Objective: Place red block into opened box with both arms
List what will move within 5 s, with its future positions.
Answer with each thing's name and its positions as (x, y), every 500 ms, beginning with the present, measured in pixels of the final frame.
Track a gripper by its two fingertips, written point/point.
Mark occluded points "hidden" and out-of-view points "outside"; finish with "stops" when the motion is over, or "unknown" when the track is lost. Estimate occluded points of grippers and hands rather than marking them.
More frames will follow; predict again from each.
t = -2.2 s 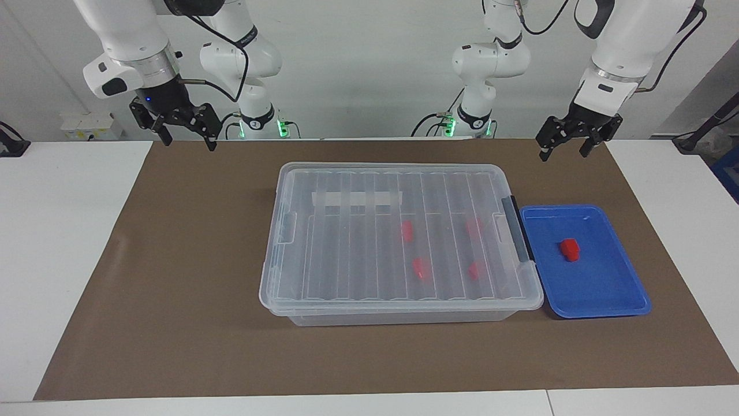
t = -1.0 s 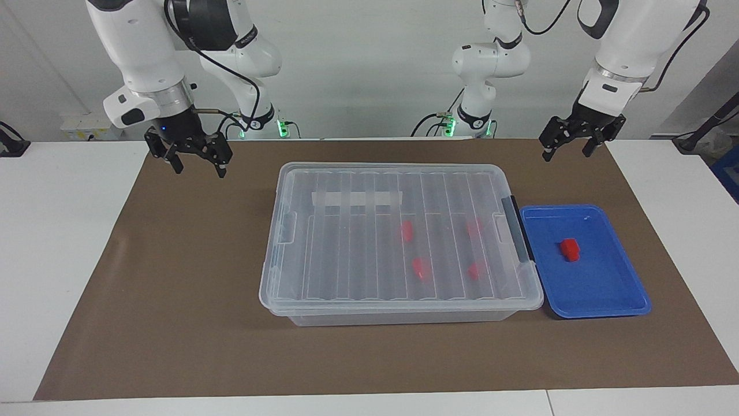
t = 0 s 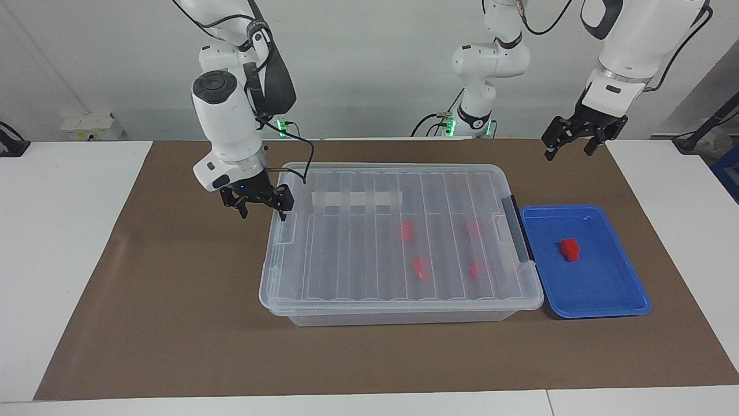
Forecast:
clear plastic lid: (396, 233) (386, 233) (363, 233) (329, 233) (302, 233) (295, 233) stops
red block: (569, 248) (569, 248) (570, 250) (573, 252) (573, 251) (576, 251) (572, 237) (534, 223) (479, 227) (460, 237) (455, 245)
robot's left gripper: (552, 157)/(588, 152) (562, 174)/(598, 169) (580, 224)/(616, 223) (559, 259)/(590, 259) (569, 251)/(596, 251) (569, 250)/(580, 250) (576, 240)/(588, 239) (524, 225)/(534, 220) (463, 226)/(473, 221) (452, 240)/(462, 236) (445, 250)/(455, 246)
robot's right gripper: (247, 216)/(282, 218) (244, 214)/(280, 216) (207, 220)/(244, 218) (177, 224)/(215, 217) (151, 224)/(191, 215) (144, 225)/(184, 215) (165, 203)/(206, 201) (184, 179)/(224, 184) (173, 159)/(214, 165) stops

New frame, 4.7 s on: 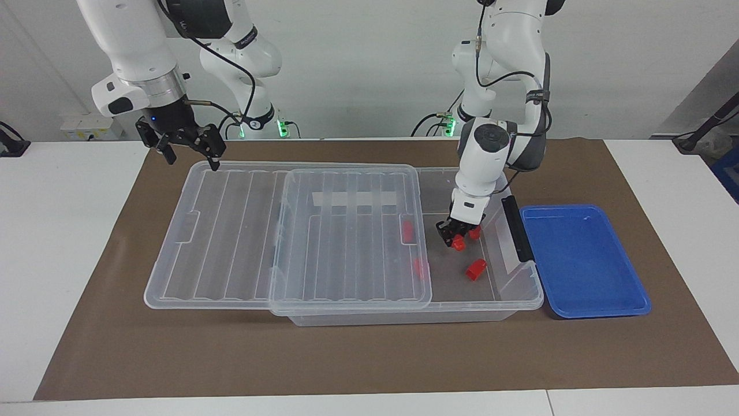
clear plastic lid: (294, 233) (294, 233) (294, 233) (294, 233) (294, 233) (294, 233) (294, 233) (299, 234) (326, 234) (355, 234) (376, 233)
robot's left gripper: (448, 245)/(458, 241) (446, 252)/(455, 248) (446, 252)/(458, 248) (452, 244)/(471, 236) (518, 194)/(542, 186) (549, 150)/(589, 145) (541, 146)/(579, 142) (548, 146)/(585, 143) (564, 145)/(602, 144) (581, 138)/(620, 136) (584, 143)/(623, 141)
robot's right gripper: (174, 162)/(215, 168) (173, 161)/(214, 167) (173, 160)/(214, 167) (173, 160)/(214, 166) (170, 162)/(205, 168) (155, 188)/(156, 188) (149, 215)/(150, 215) (167, 224)/(168, 224) (200, 227)/(200, 227) (231, 226)/(231, 226) (252, 223)/(253, 223)

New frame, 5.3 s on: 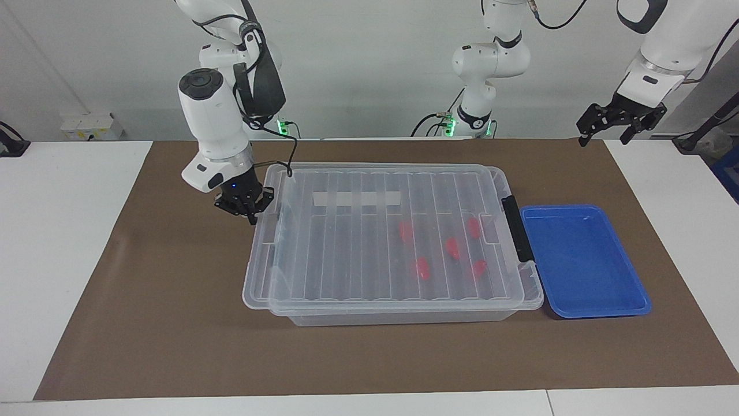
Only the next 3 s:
robot's right gripper: (254, 222)/(254, 222) (264, 222)/(264, 222) (264, 222)/(264, 222) (226, 209)/(233, 210) (186, 175)/(222, 179) (165, 144)/(208, 148) (167, 144)/(210, 149)

